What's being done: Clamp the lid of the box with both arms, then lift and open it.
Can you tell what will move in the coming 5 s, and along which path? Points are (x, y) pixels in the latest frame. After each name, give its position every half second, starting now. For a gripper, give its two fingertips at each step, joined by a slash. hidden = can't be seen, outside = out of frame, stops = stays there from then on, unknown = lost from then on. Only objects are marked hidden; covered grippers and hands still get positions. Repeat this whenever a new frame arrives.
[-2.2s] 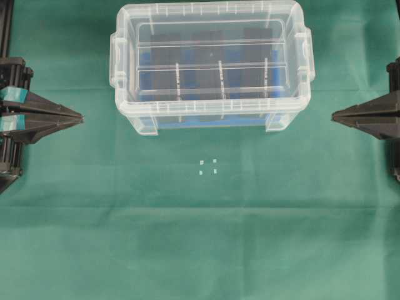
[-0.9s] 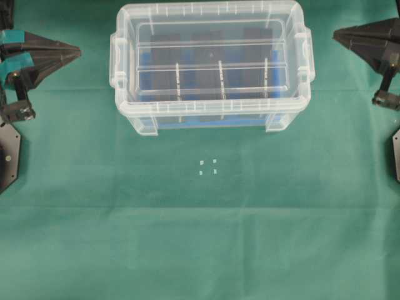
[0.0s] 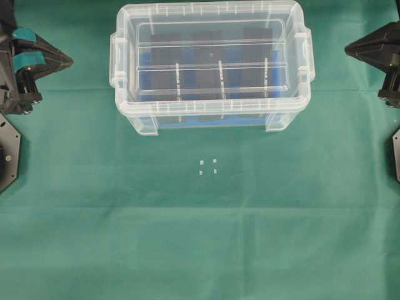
robot's left gripper: (69, 60)/(69, 60) (60, 63)/(60, 64) (76, 66)/(76, 67) (89, 81)/(89, 81) (91, 80)/(91, 81) (90, 77)/(90, 77) (96, 74)/(96, 75) (107, 73)/(107, 74) (119, 70)/(119, 70) stops
robot's right gripper: (351, 46)/(352, 45) (366, 50)/(367, 48) (357, 52)/(358, 50) (347, 65)/(347, 64) (346, 65)/(346, 63) (346, 65)/(347, 63) (343, 65)/(343, 63) (320, 59)/(321, 57) (310, 55)/(310, 53) stops

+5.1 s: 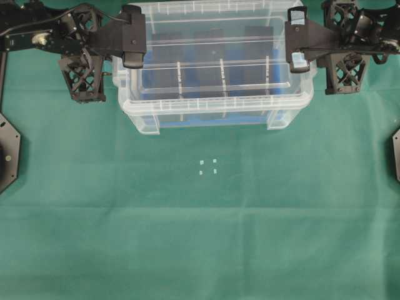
clear plastic lid: (214, 54) (214, 49) (215, 41) (214, 39) (214, 47) (216, 67) (216, 101) (215, 141) (214, 171) (212, 181) (212, 188)
robot's left gripper: (119, 69)/(119, 70) (117, 65)/(117, 65) (115, 59)/(115, 60) (109, 58)/(109, 59) (110, 65)/(110, 65) (112, 84)/(112, 85) (112, 118)/(112, 119) (109, 159)/(109, 160) (105, 174)/(105, 174) (104, 182)/(104, 182) (104, 189)/(104, 190)
robot's right gripper: (308, 54)/(308, 52) (309, 50)/(309, 48) (313, 37)/(313, 35) (316, 34)/(316, 32) (315, 41)/(315, 39) (314, 60)/(315, 58) (315, 98)/(315, 96) (318, 142)/(318, 140) (317, 166)/(317, 164) (316, 179)/(316, 177) (314, 182)/(314, 180)

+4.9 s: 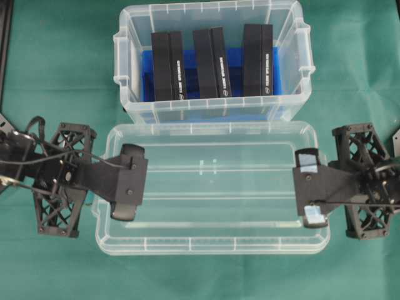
clear plastic lid: (212, 187) (212, 191) (212, 193) stops
robot's left gripper: (104, 188)/(103, 189) (110, 192)/(110, 193) (118, 195)/(118, 196) (119, 196)/(119, 196) (107, 199)/(107, 200) (100, 199)/(100, 200) (109, 222)/(109, 223) (115, 227)/(115, 227) (126, 148)/(126, 149) (118, 63)/(118, 63) (123, 86)/(123, 86)
robot's right gripper: (316, 181)/(316, 179) (309, 187)/(310, 185) (305, 192)/(305, 190) (302, 195)/(302, 193) (313, 193)/(313, 191) (321, 191)/(321, 190) (313, 203)/(313, 201) (307, 206)/(307, 204) (312, 110)/(312, 107) (321, 22)/(322, 20) (308, 57)/(308, 55)

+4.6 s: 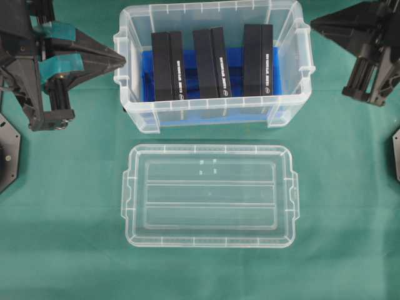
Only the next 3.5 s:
robot's left gripper: (119, 60)/(119, 61) (123, 93)/(123, 94) (123, 109)/(123, 110) stops
robot's right gripper: (318, 22)/(318, 20) (307, 67)/(308, 65) (305, 90)/(306, 88) stops

